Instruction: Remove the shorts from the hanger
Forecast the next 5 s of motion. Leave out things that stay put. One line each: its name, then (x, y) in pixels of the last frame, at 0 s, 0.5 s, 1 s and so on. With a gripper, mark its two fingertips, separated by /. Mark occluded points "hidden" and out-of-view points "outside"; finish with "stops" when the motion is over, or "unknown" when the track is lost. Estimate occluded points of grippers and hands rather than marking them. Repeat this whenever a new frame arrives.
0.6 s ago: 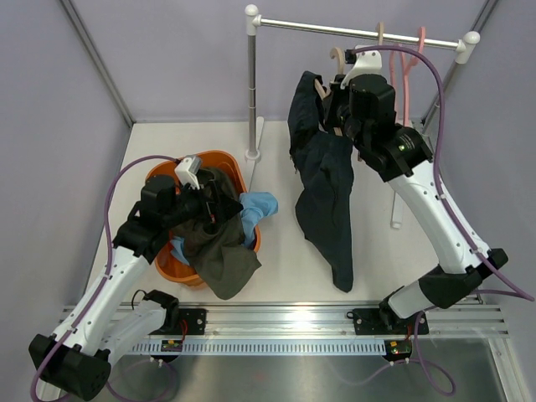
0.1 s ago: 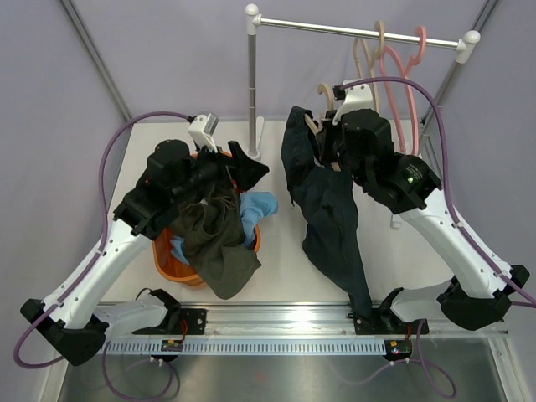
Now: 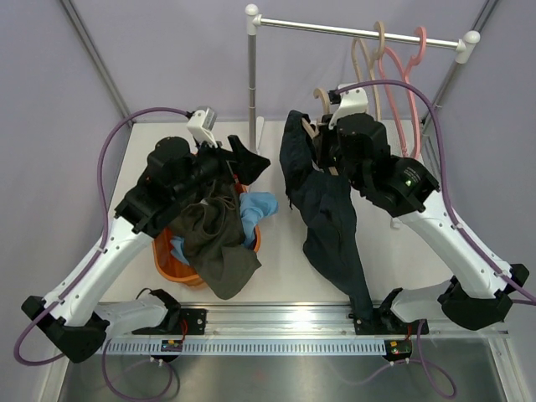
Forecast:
dark navy shorts: (323, 208) (315, 217) (308, 225) (306, 227) (305, 232) (309, 234) (314, 236) (326, 240) (308, 247) (255, 199) (233, 186)
beige plastic hanger: (322, 142) (308, 152) (295, 161) (294, 164) (297, 170) (303, 174) (312, 170) (342, 140) (341, 116) (339, 117) (341, 122)
olive green shorts: (216, 236) (216, 236) (216, 236) (216, 236) (216, 236) (216, 236) (216, 236) (216, 236) (216, 236) (208, 228) (206, 227)
robot's left gripper: (244, 157)/(269, 161) (258, 155)/(284, 155) (260, 155)/(286, 154) (270, 157)/(279, 156) (271, 148)/(271, 148) (272, 147)/(272, 147) (278, 148)/(278, 147) (300, 203)/(301, 204) (276, 211)/(277, 211) (236, 102)/(237, 102) (148, 44)/(149, 44)
robot's right gripper: (318, 139)/(318, 139) (300, 155)/(300, 155) (291, 156)/(291, 156) (290, 159)/(290, 159) (296, 171)/(296, 171) (306, 178)/(306, 178) (315, 180)/(316, 180) (354, 135)/(355, 135) (330, 100)/(331, 100) (341, 87)/(342, 87) (351, 97)/(351, 97)

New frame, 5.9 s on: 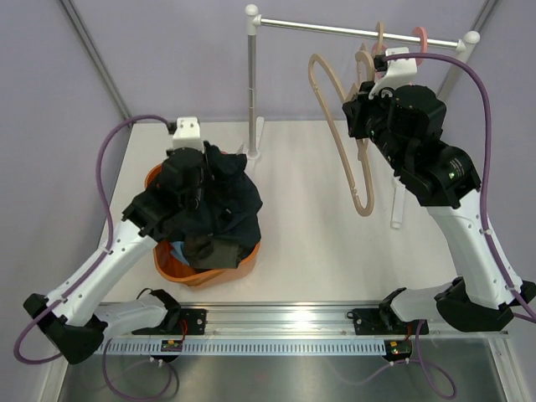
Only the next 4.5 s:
dark navy shorts: (219, 201) (228, 203) (232, 202) (226, 205) stops
beige plastic hanger: (344, 131) (343, 133) (340, 139) (338, 116) (329, 87) stops
orange laundry basket: (204, 219) (208, 218) (213, 217) stops
olive green shorts: (209, 234) (218, 238) (225, 236) stops
robot's left gripper: (197, 155)/(198, 155) (220, 218)/(221, 217) (212, 217)/(222, 208) (184, 198)/(207, 183) (171, 184)/(199, 176) (167, 185)/(196, 179) (167, 186)/(196, 180) (167, 186)/(197, 181) stops
robot's right gripper: (348, 104)/(348, 104) (346, 107)/(346, 107) (339, 112)/(340, 112) (336, 95)/(336, 95) (328, 60)/(328, 60) (326, 51)/(326, 51) (324, 57)/(324, 57) (322, 60)/(330, 60) (335, 58)/(354, 58) (364, 145)/(394, 144)

